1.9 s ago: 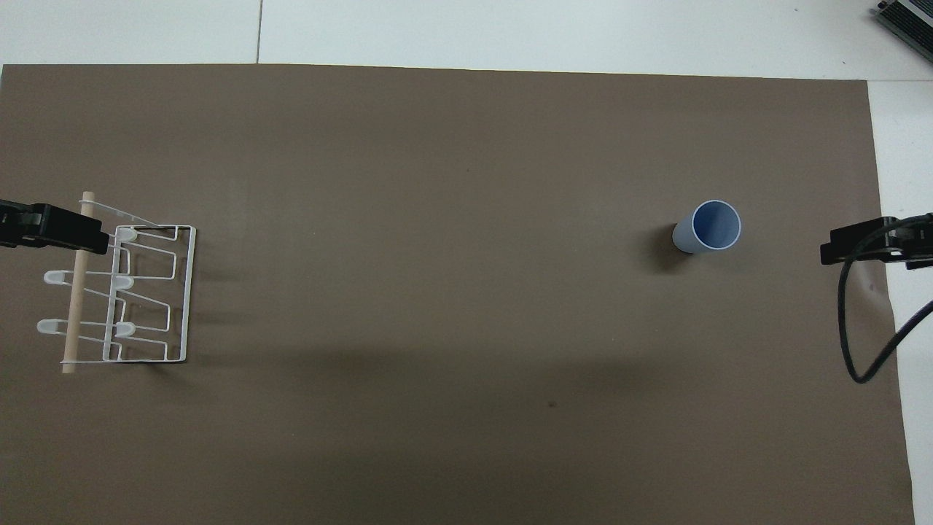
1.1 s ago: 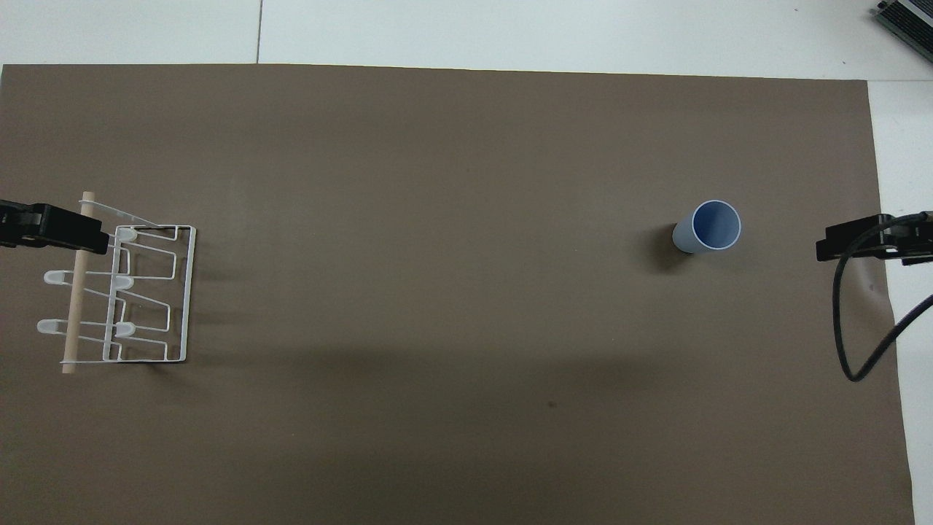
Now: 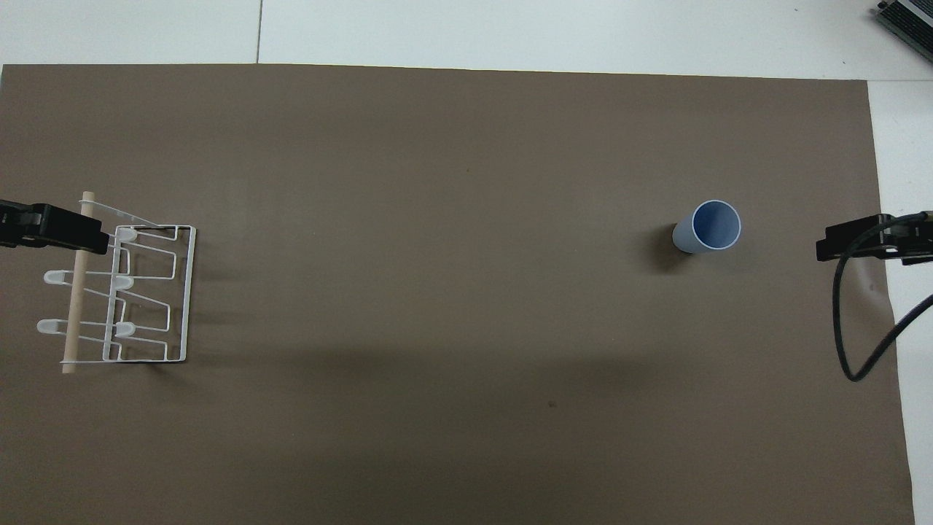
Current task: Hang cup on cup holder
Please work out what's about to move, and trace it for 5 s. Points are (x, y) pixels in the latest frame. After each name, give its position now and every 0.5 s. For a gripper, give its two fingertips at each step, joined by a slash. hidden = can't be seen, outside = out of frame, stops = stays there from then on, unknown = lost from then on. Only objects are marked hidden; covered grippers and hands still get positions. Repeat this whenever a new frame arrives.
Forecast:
blue cup: (707, 227) (707, 227) (707, 227) (707, 227) (707, 227) (707, 227) (707, 227) (706, 226) (704, 223) (714, 208) (672, 201)
robot's left gripper: (97, 242)/(12, 237) (97, 249)/(12, 244) (95, 253)/(9, 247) (97, 253)/(12, 247) (100, 249)/(15, 243) (103, 247)/(19, 241) (106, 248)/(22, 242) (109, 249)/(25, 242) (109, 249)/(25, 243) (125, 250)/(45, 243) (140, 265)/(70, 244)
robot's right gripper: (903, 256)/(823, 252) (909, 256)/(829, 252) (907, 249)/(827, 244) (799, 215)/(730, 217) (741, 204)/(683, 205) (709, 215)/(656, 217) (702, 224)/(651, 225) (680, 224)/(669, 225) (680, 221)/(676, 221) (712, 195)/(708, 195) (664, 196)/(660, 196)

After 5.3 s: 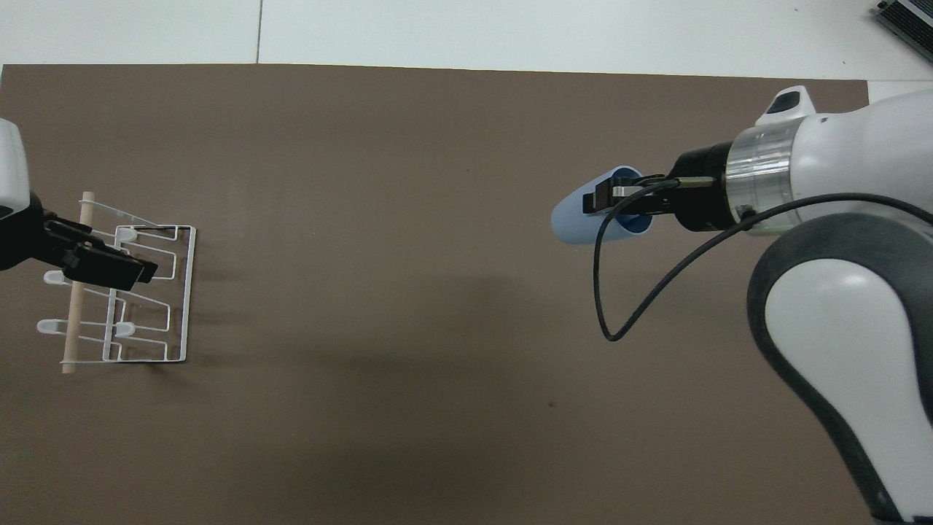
blue cup: (601, 207) (464, 213) (374, 226) (334, 225) (331, 225) (329, 225) (331, 226) (332, 229) (332, 234) (292, 231) (223, 230)
robot's left gripper: (148, 270)/(87, 234) (192, 283)/(158, 216) (278, 303)/(262, 225) (298, 300)/(285, 219) (293, 284)/(281, 201) (308, 277)/(294, 193) (326, 280)/(311, 195) (330, 269)/(317, 201) (327, 270)/(316, 204) (283, 261)/(273, 197) (195, 261)/(184, 201)
robot's right gripper: (584, 205)/(581, 205) (461, 209)/(457, 209) (369, 221)/(365, 220) (321, 217)/(316, 216) (319, 218)/(314, 217) (319, 218)/(314, 217) (318, 219)/(313, 217) (317, 222)/(312, 221) (319, 224)/(312, 222) (343, 225)/(298, 207) (419, 181)/(376, 165)

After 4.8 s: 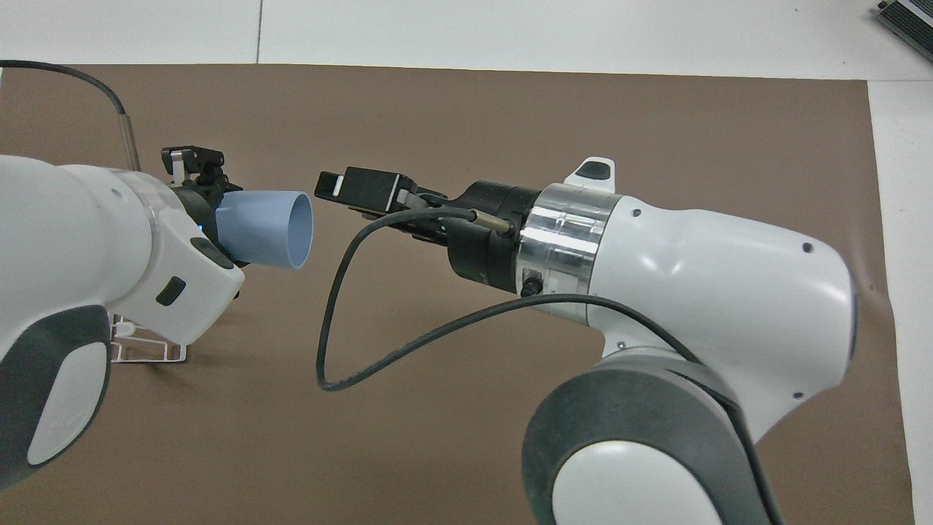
blue cup: (264, 229) (166, 232) (149, 236) (121, 230) (85, 222) hidden hidden hidden hidden hidden hidden
robot's left gripper: (238, 256)/(229, 193) (136, 265)/(121, 208) (112, 273)/(92, 222) (96, 240)/(91, 187) (64, 245)/(65, 192) (58, 248)/(62, 196) (49, 249)/(52, 197) (48, 249)/(51, 196) (42, 248)/(44, 197) (48, 256)/(46, 189) (70, 265)/(48, 199)
robot's right gripper: (364, 207)/(321, 187) (521, 156)/(476, 150) (668, 168)/(623, 177) (755, 221)/(705, 225) (788, 249)/(740, 251) (806, 258)/(729, 263) stops

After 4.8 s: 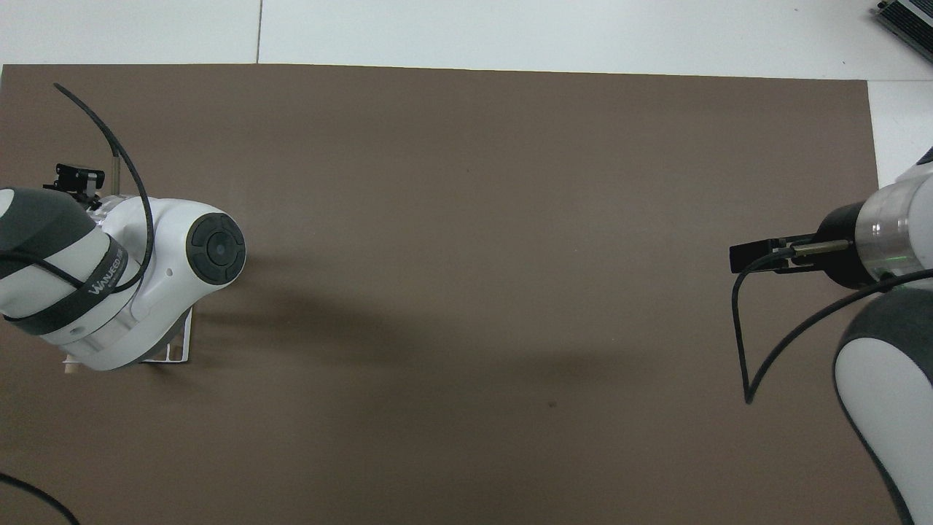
robot's left gripper: (60, 260)/(50, 193) (83, 274)/(45, 209) (119, 281)/(41, 249) (110, 229)/(27, 214) (90, 242)/(1, 236) (80, 264)/outside (88, 254)/(1, 254) (95, 231)/(10, 231) (93, 232)/(7, 231) (90, 241)/(2, 240) (90, 243)/(3, 239)

